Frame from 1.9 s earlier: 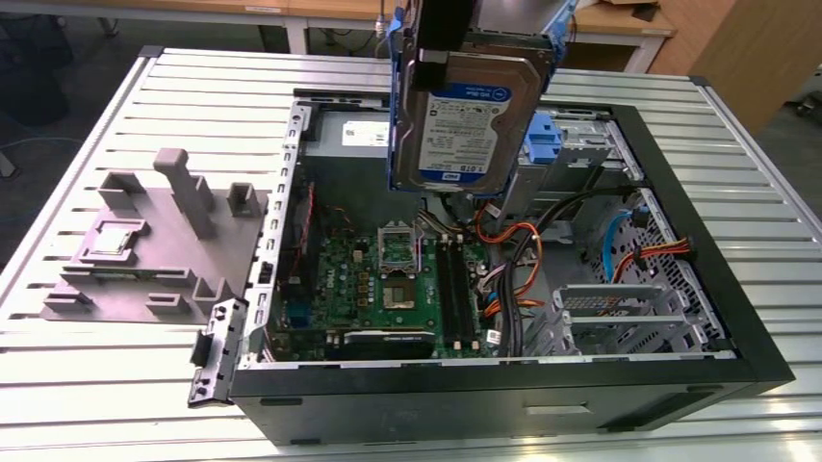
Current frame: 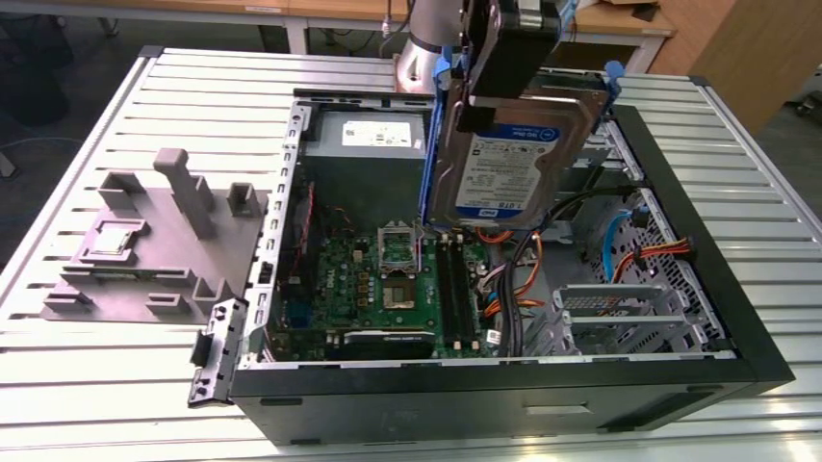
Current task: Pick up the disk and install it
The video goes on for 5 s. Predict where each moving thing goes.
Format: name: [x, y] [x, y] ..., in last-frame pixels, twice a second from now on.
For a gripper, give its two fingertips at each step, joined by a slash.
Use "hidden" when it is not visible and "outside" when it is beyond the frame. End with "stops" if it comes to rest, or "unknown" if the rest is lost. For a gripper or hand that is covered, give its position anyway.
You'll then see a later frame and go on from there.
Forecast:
hard disk in blue caddy: [511, 145] [520, 148] [529, 151] [538, 155] [545, 163] [556, 171] [573, 175] [581, 178] [586, 181] [591, 184] [595, 186]
gripper: [467, 101]/[470, 126] [468, 106]/[472, 131] [482, 107]/[487, 132] [493, 109]/[497, 134] [498, 121]/[503, 148] [508, 131]/[513, 158] [529, 134]/[536, 162] [544, 136]/[552, 164] [548, 142]/[557, 170] stops

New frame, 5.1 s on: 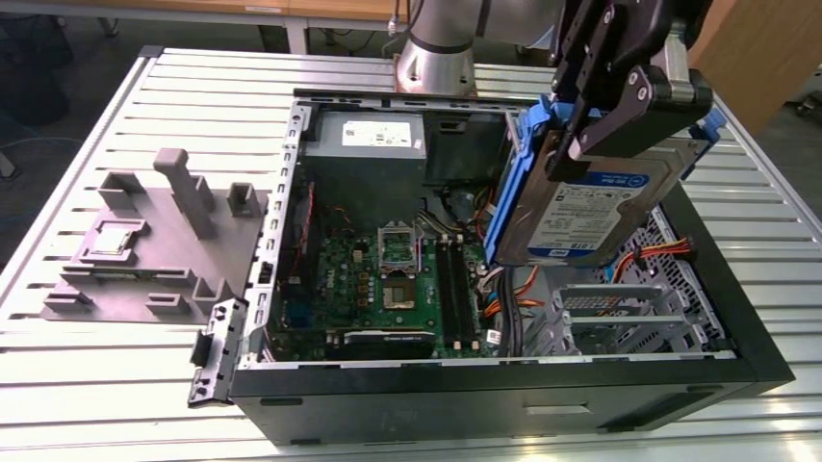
hard disk in blue caddy: [595, 186] [608, 191] [620, 196] [629, 203] [631, 204] [634, 205] [642, 205] [651, 211] [660, 218] [667, 222] [673, 227]
gripper: [551, 146]/[560, 174] [560, 151]/[569, 179] [580, 153]/[590, 181] [588, 160]/[599, 189] [590, 164]/[601, 193] [590, 164]/[601, 193] [596, 164]/[608, 194] [614, 167]/[626, 197] [625, 177]/[638, 208] [637, 181]/[651, 211] [643, 186]/[657, 216]

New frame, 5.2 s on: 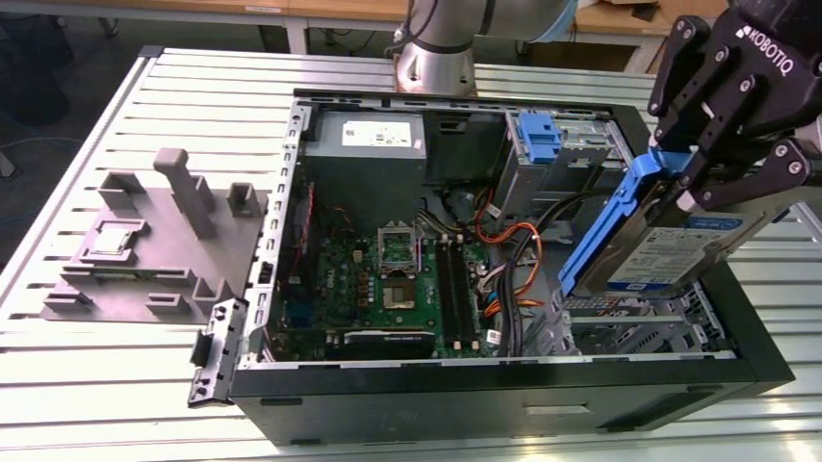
hard disk in blue caddy: [676, 228] [676, 233] [676, 237] [677, 241] [675, 244] [672, 247] [670, 249] [669, 250] [669, 250] [657, 263] [643, 279]
gripper: [646, 188]/[660, 218] [648, 192]/[662, 222] [648, 198]/[663, 228] [647, 202]/[662, 233] [646, 206]/[660, 237] [644, 211]/[658, 241] [641, 215]/[655, 245] [641, 216]/[654, 246] [641, 216]/[654, 246] [641, 216]/[654, 246] [638, 208]/[659, 253]

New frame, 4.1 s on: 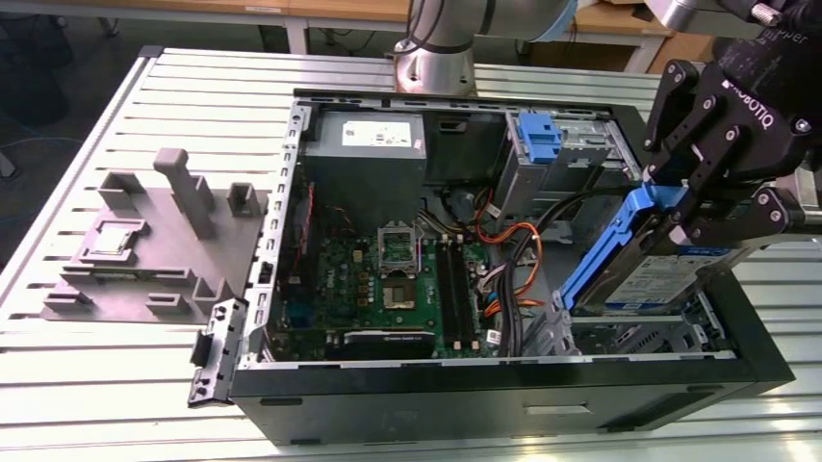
hard disk in blue caddy: [669, 250] [655, 266] [640, 283] [625, 299] [610, 315] stops
gripper: [641, 216]/[654, 246] [640, 215]/[655, 247] [638, 208]/[659, 253] [638, 208]/[659, 253] [641, 217]/[654, 246] [645, 227]/[649, 236] [647, 231]/[647, 231] [647, 231]/[647, 232] [647, 231]/[647, 232] [645, 233]/[645, 233] [639, 240]/[640, 241]

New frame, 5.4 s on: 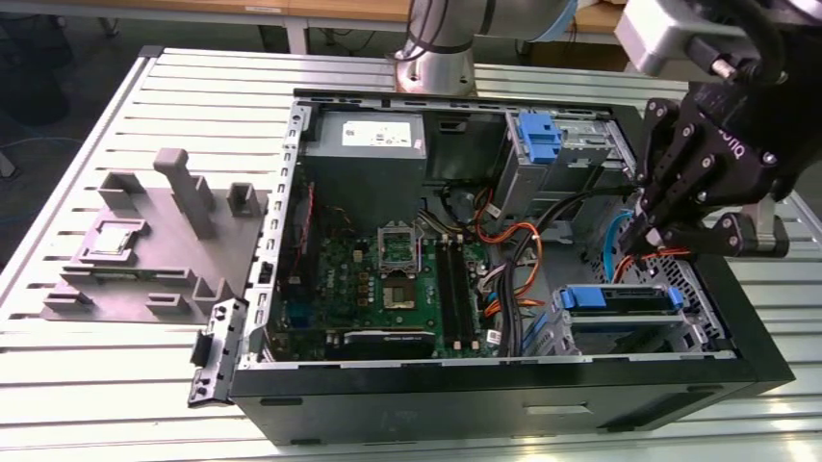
gripper: [635, 246]/[635, 246] [629, 253]/[629, 253] [624, 260]/[624, 260] [619, 266]/[619, 266] [618, 267]/[618, 267] [618, 267]/[618, 267] [618, 267]/[618, 267] [622, 267]/[622, 267] [626, 267]/[626, 267] stops

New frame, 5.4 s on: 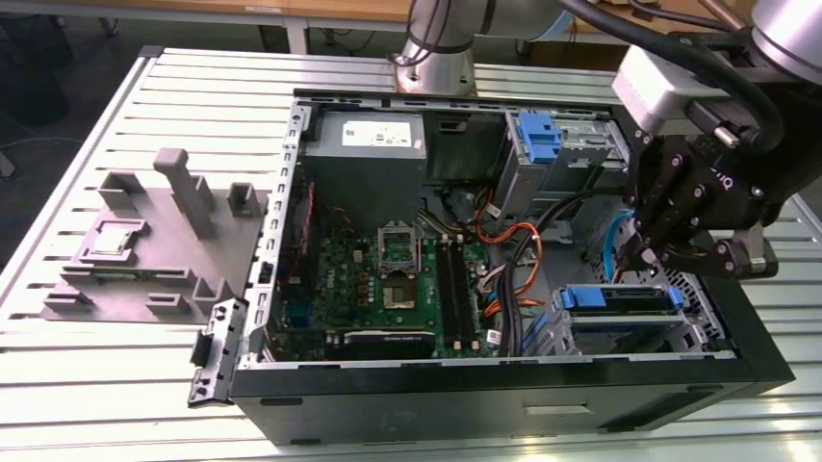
gripper: [630, 263]/[630, 263] [631, 263]/[631, 263] [642, 263]/[642, 264] [644, 263]/[644, 264] [646, 263]/[646, 264] [646, 263]/[647, 264] [647, 263]/[647, 264] [647, 264]/[647, 264] [651, 264]/[652, 264] [661, 263]/[662, 264] [664, 265]/[665, 267]

